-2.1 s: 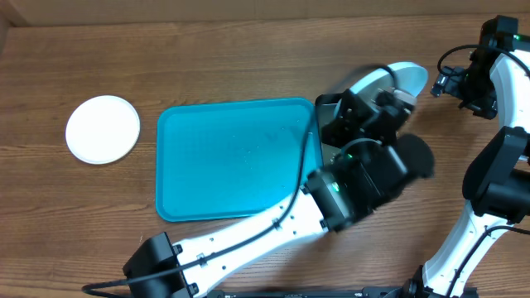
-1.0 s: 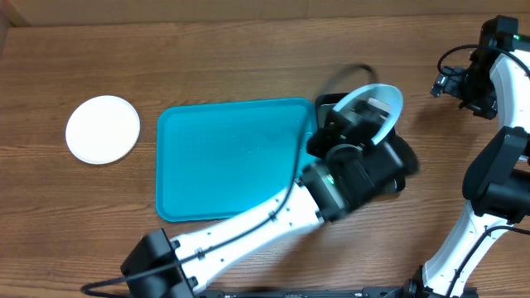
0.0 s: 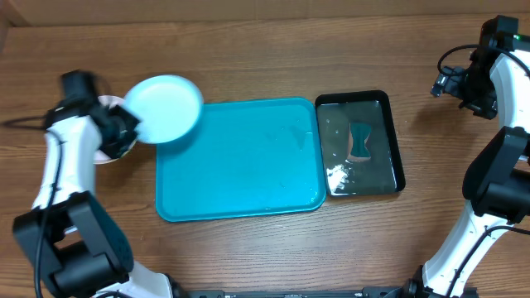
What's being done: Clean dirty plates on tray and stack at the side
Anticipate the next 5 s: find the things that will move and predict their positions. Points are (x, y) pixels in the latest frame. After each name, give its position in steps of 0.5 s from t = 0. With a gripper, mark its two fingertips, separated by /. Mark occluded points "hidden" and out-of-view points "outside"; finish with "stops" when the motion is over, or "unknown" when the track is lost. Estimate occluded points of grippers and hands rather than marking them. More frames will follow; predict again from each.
light blue plate: (162, 108) (95, 133) (87, 135) (94, 134) (99, 135) (99, 135) (98, 134) (97, 135) (99, 133) (103, 128) (102, 129)
robot's left gripper: (145, 132)/(146, 132) (63, 172)/(63, 172) (72, 166)/(72, 166) (69, 172)/(76, 156) (87, 163)/(103, 136) (102, 151)/(102, 151) (83, 174)/(83, 174) (77, 178)/(77, 178) (86, 174)/(86, 173) (107, 151)/(108, 149) (137, 154)/(155, 126)

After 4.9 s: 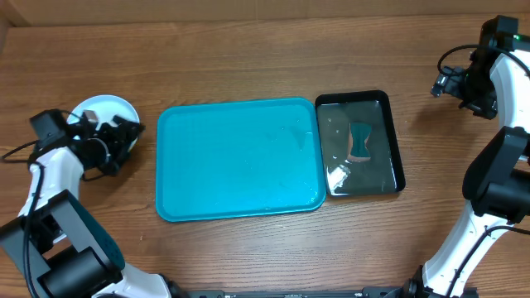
robot's left gripper: (129, 154)/(144, 127) (152, 151)/(171, 125) stops
robot's right gripper: (436, 102)/(476, 115) (436, 102)/(476, 115) (436, 102)/(476, 115) (432, 100)/(472, 113) (410, 56)/(461, 62) (469, 71)/outside (514, 149)/outside (454, 163)/(515, 165) (431, 158)/(479, 151) (398, 160)/(438, 158) (388, 168)/(428, 168)

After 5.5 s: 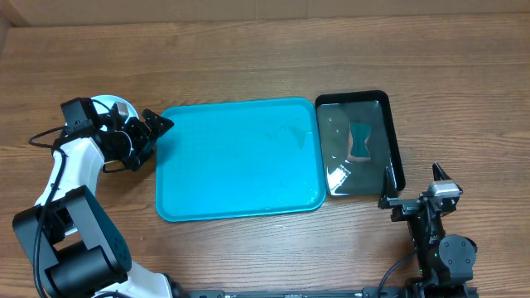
robot's left gripper: (152, 151)/(171, 125) (152, 151)/(171, 125) (152, 151)/(171, 125) (145, 155)/(172, 132) (165, 130)/(200, 115) (153, 123)/(193, 108) (165, 204)/(202, 190) (166, 233)/(202, 219) (159, 205)/(195, 192) (155, 188)/(192, 179) (145, 178)/(188, 173)

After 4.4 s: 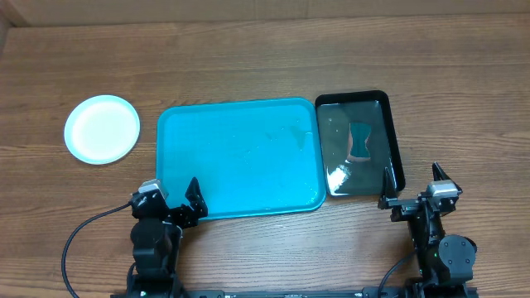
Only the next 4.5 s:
robot's left gripper: (156, 191)/(193, 180) (145, 178)/(188, 173) stops

